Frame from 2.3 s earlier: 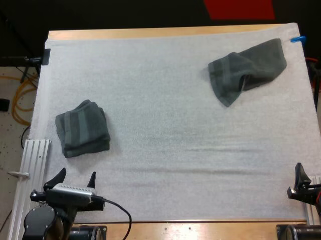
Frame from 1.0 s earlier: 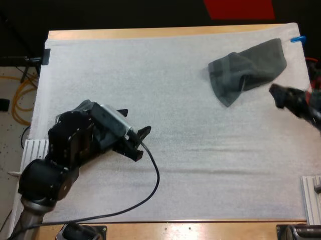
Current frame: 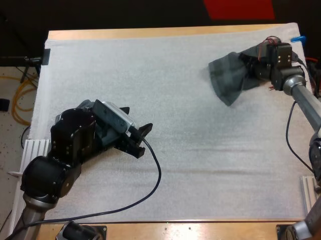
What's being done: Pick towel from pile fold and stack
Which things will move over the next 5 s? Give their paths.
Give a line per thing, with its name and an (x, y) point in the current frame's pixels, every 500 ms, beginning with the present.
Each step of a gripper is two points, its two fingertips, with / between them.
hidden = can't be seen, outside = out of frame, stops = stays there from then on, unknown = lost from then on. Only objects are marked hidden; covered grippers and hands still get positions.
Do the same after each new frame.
dark grey hand towel: (247, 69) (258, 44) (233, 114) (195, 155) (190, 165) (187, 173) (187, 173) (190, 172) (201, 167) (206, 165) (206, 163)
robot's left gripper: (131, 112)/(152, 124) (131, 112)/(152, 124) (131, 112)/(152, 124) (131, 112)/(152, 124) (131, 112)/(152, 124) (128, 124)/(149, 135) (128, 126)/(149, 137) (128, 126)/(149, 137) (143, 122)/(158, 129) (172, 121)/(191, 131) (180, 125)/(194, 134)
robot's right gripper: (254, 62)/(255, 62) (266, 18)/(266, 18) (228, 92)/(228, 92) (180, 166)/(181, 166) (174, 176)/(192, 157) (208, 152)/(230, 140) (210, 158)/(225, 149) (217, 150)/(218, 149) (247, 144)/(247, 144) (252, 146)/(252, 145) (252, 146)/(252, 146)

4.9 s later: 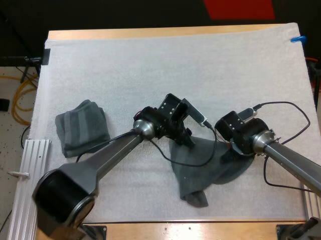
dark grey hand towel: (206, 165) (205, 157) (205, 149) (195, 146) (191, 158) (187, 160) (181, 146) (180, 142) stops
robot's left gripper: (180, 123)/(195, 132) (181, 131)/(190, 137) (181, 112)/(182, 112) (158, 99)/(159, 100) (155, 147)/(155, 147) (154, 128)/(155, 129) (150, 96)/(151, 96) (143, 86)/(158, 89) (127, 73)/(149, 78) (108, 121)/(131, 127) (110, 152)/(131, 155)
robot's right gripper: (252, 146)/(252, 146) (252, 146)/(252, 146) (254, 122)/(255, 121) (244, 102)/(244, 101) (243, 148)/(244, 147) (237, 138)/(238, 137) (225, 99)/(225, 98) (220, 93)/(233, 86) (235, 76)/(256, 69) (242, 137)/(265, 133) (220, 187)/(239, 186)

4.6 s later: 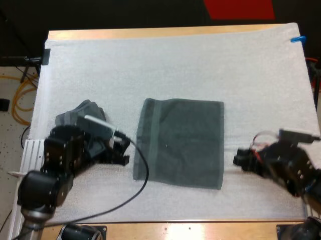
robot's left gripper: (107, 132)/(129, 136) (110, 152)/(131, 155) (112, 152)/(132, 156) (112, 152)/(132, 156) (112, 152)/(132, 156) (112, 152)/(132, 156) (112, 152)/(132, 156) (114, 151)/(134, 156) (142, 158)/(161, 163) (141, 168)/(160, 170) (147, 178)/(163, 179)
robot's right gripper: (238, 151)/(260, 147) (216, 188)/(234, 189) (211, 186)/(225, 192) (213, 179)/(224, 184) (217, 177)/(227, 181) (222, 181)/(222, 181) (208, 179)/(222, 183) (216, 183)/(216, 183) (221, 182)/(222, 182) (224, 185)/(225, 185) (224, 185)/(225, 185)

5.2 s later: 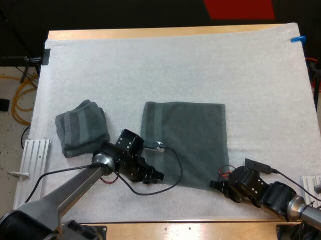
dark grey hand towel: (183, 145) (183, 141) (183, 137) (184, 134) (184, 131) stops
robot's left gripper: (152, 177)/(162, 177) (152, 183)/(153, 183) (151, 167)/(151, 167) (150, 136)/(151, 136) (149, 126)/(150, 126) (145, 121)/(151, 119) (133, 88)/(150, 92) (110, 115)/(130, 122) (109, 130)/(129, 136) stops
robot's right gripper: (224, 185)/(225, 185) (221, 184)/(222, 184) (228, 170)/(228, 170) (229, 139)/(229, 139) (227, 123)/(227, 123) (220, 117)/(233, 119) (218, 99)/(238, 95) (233, 122)/(255, 115) (231, 131)/(231, 131) (218, 126)/(218, 126) (229, 127)/(229, 127)

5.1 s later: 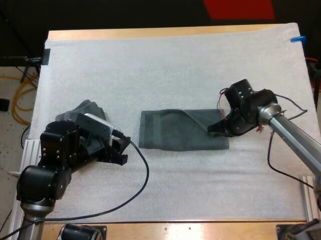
dark grey hand towel: (184, 130) (184, 130) (184, 129) (184, 129) (184, 129) (188, 129) (205, 129) (222, 129) (219, 129) (211, 130) (208, 130)
robot's left gripper: (109, 130)/(129, 136) (109, 130)/(129, 136) (109, 130)/(129, 136) (109, 130)/(129, 136) (109, 130)/(129, 136) (109, 130)/(129, 136) (109, 130)/(129, 136) (109, 130)/(129, 136) (109, 130)/(129, 136) (109, 130)/(129, 136) (130, 117)/(153, 121)
robot's right gripper: (229, 130)/(229, 130) (221, 123)/(221, 123) (237, 83)/(237, 83) (233, 94)/(257, 87) (237, 107)/(254, 107) (207, 126)/(222, 124) (225, 127)/(226, 126) (272, 116)/(273, 115) (214, 124)/(215, 124) (197, 126)/(210, 123) (197, 115)/(221, 101)

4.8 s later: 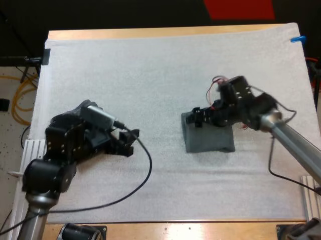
dark grey hand towel: (208, 130) (208, 130) (205, 128) (199, 122) (192, 115) (156, 107) (91, 109) (83, 119) (78, 125) stops
robot's left gripper: (119, 124)/(138, 129) (164, 121)/(186, 121) (186, 132)/(208, 126) (209, 137)/(228, 131) (216, 135)/(219, 134) (157, 104)/(160, 104) (89, 103)/(91, 102) (68, 119)/(76, 116) (34, 115)/(59, 109) (45, 102)/(75, 99) (59, 107)/(90, 108)
robot's right gripper: (191, 120)/(214, 111) (212, 126)/(238, 109) (237, 147)/(265, 126) (240, 153)/(269, 133) (244, 151)/(275, 131) (246, 150)/(278, 129) (247, 150)/(278, 129) (246, 147)/(277, 126) (246, 147)/(277, 126) (241, 146)/(272, 125) (260, 115)/(294, 102)

